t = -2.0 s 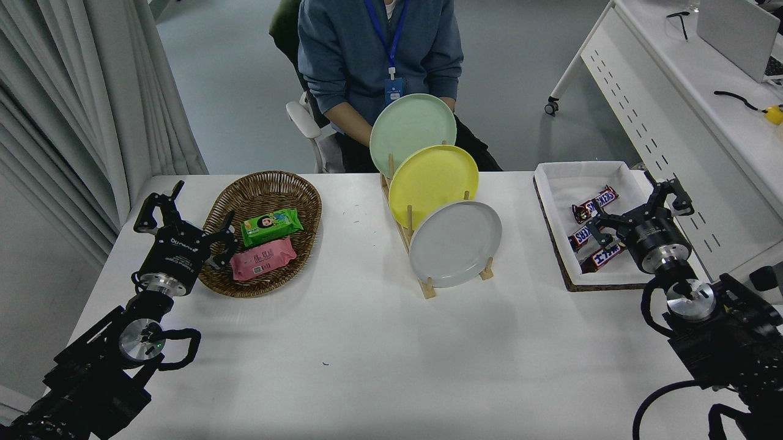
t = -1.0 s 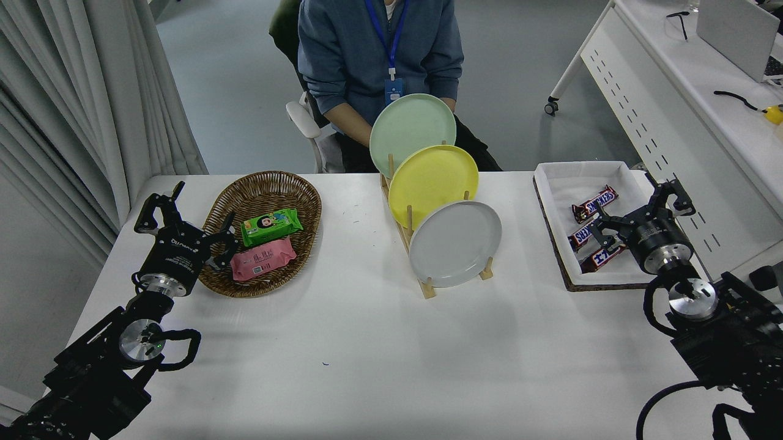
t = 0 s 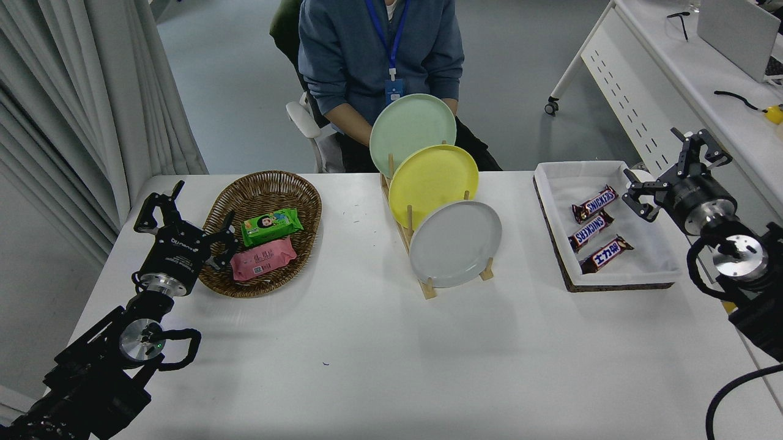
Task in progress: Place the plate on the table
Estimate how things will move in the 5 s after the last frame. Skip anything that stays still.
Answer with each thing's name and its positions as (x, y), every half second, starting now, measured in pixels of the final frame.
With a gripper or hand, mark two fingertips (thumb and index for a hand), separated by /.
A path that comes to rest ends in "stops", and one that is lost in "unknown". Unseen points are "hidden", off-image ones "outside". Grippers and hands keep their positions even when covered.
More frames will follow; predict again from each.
Snickers bar: hidden hidden hidden hidden (457, 75) (464, 29) (459, 27) stops
left hand: outside outside outside outside outside (460, 23)/(463, 33) (450, 25)/(457, 32) (450, 29)/(459, 35) (447, 32)/(454, 35) (445, 28)/(450, 32) (442, 26)/(450, 31)
right hand: outside outside outside outside (467, 68)/(471, 75) (474, 23)/(477, 28) (468, 20)/(469, 29) (463, 26)/(464, 36) (465, 17)/(463, 31) stops
robot's right gripper: (682, 131)/(637, 168) (619, 142)/(591, 188) (566, 153)/(556, 203) (537, 164)/(530, 215) (497, 181)/(494, 233) (493, 163)/(495, 213) (475, 165)/(476, 216) (470, 166)/(469, 214) (467, 172)/(466, 206) (465, 183)/(465, 214) (466, 183)/(465, 208)

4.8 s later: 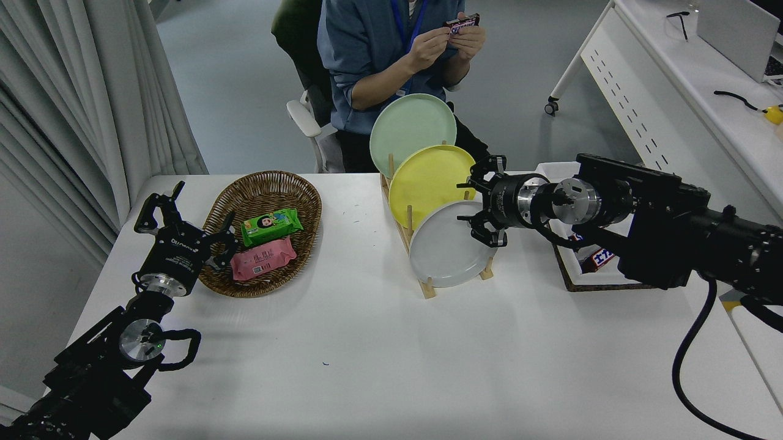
grey plate: (455, 243) (455, 243) (455, 243) (455, 243) (455, 243) (455, 243) (455, 243) (455, 244) (458, 240) (466, 194) (450, 135)
Snickers bar: (461, 23) (456, 23) (459, 28) (462, 29) (460, 29) (457, 28) (455, 27) (454, 27) (454, 28) (458, 34) (460, 41)
left hand: (444, 28)/(450, 32) (439, 23)/(449, 31) (438, 28)/(449, 34) (441, 31)/(450, 36) (441, 34)/(450, 38) (440, 35)/(449, 39) (439, 34)/(449, 38) (438, 34)/(448, 38) (437, 34)/(446, 38) (439, 35)/(444, 44) (442, 41)/(446, 49)
right hand: (461, 15)/(461, 29) (458, 17)/(458, 28) (461, 20)/(459, 32) (468, 18)/(462, 35) (471, 21)/(469, 31) (469, 25)/(473, 28) (467, 23)/(472, 27) (466, 23)/(471, 27) (467, 25)/(471, 28) (470, 30)/(474, 34) (473, 30)/(473, 38)
robot's right gripper: (465, 184)/(465, 210) (467, 182)/(466, 205) (470, 181)/(469, 199) (471, 184)/(470, 198) (472, 188)/(472, 199) (472, 189)/(471, 197) (472, 191)/(472, 199) (473, 193)/(473, 197) (472, 200)/(472, 200) (492, 132)/(492, 132) (480, 65)/(480, 65)

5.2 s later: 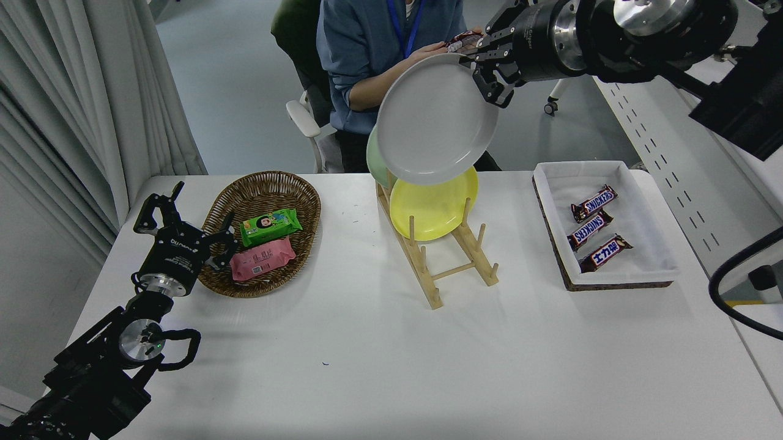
grey plate: (437, 119) (392, 196) (375, 291) (379, 321) (388, 335) (381, 341) (373, 349) (379, 360) (378, 365) (370, 368) (363, 386)
left hand: (443, 44)/(448, 50) (442, 54)/(445, 61) (442, 48)/(445, 56) (436, 49)/(438, 56) (435, 54)/(437, 62) (437, 57)/(439, 65) (436, 53)/(440, 58) (438, 56)/(443, 61) (437, 55)/(444, 60) (436, 48)/(448, 57) (445, 46)/(453, 57)
robot's right gripper: (470, 57)/(470, 57) (430, 156)/(430, 156) (416, 255)/(416, 255) (419, 290)/(419, 290) (438, 311)/(438, 311) (429, 322)/(429, 322) (423, 331)/(423, 331) (426, 338)/(426, 338) (426, 343)/(426, 343) (416, 342)/(416, 342) (409, 361)/(409, 361)

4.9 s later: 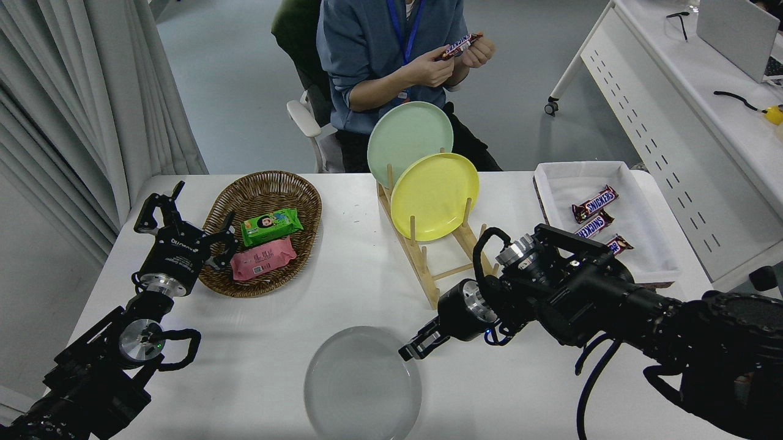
grey plate: (362, 386) (367, 385) (379, 363) (390, 356) (392, 357) (395, 365) stops
Snickers bar: (460, 46) (454, 39) (447, 25) (461, 57) hidden hidden hidden hidden hidden hidden hidden
left hand: (445, 49)/(454, 59) (443, 37)/(452, 48) (437, 27)/(449, 33) (454, 57)/(465, 66) outside outside outside outside outside outside outside
right hand: (472, 35)/(476, 40) (486, 25)/(472, 33) (470, 39)/(507, 35) (467, 45)/(491, 44) (440, 98)/(445, 111) outside outside outside outside outside outside
robot's right gripper: (409, 359)/(409, 359) (413, 357)/(413, 357) (429, 337)/(429, 337) (438, 332)/(435, 334) (457, 323)/(424, 340) (412, 350)/(389, 388) (375, 280)/(383, 334) (418, 161)/(418, 217) (539, 100)/(510, 150) (613, 156)/(573, 192) (620, 200)/(579, 230)

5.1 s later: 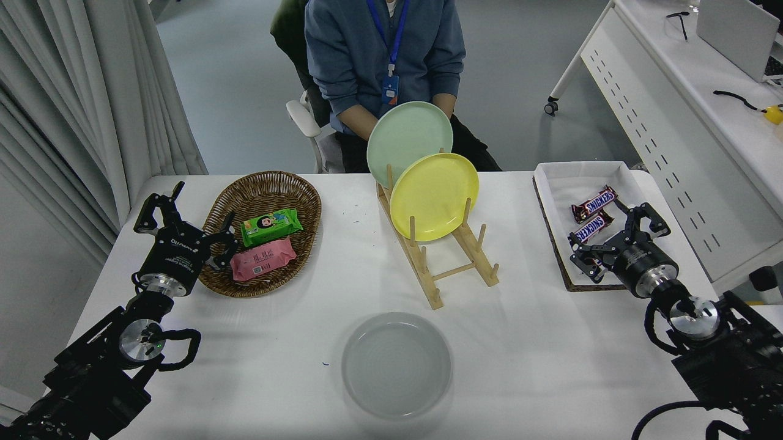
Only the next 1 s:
robot's right gripper: (619, 205)/(578, 234) (593, 212)/(552, 239) (594, 197)/(552, 226)

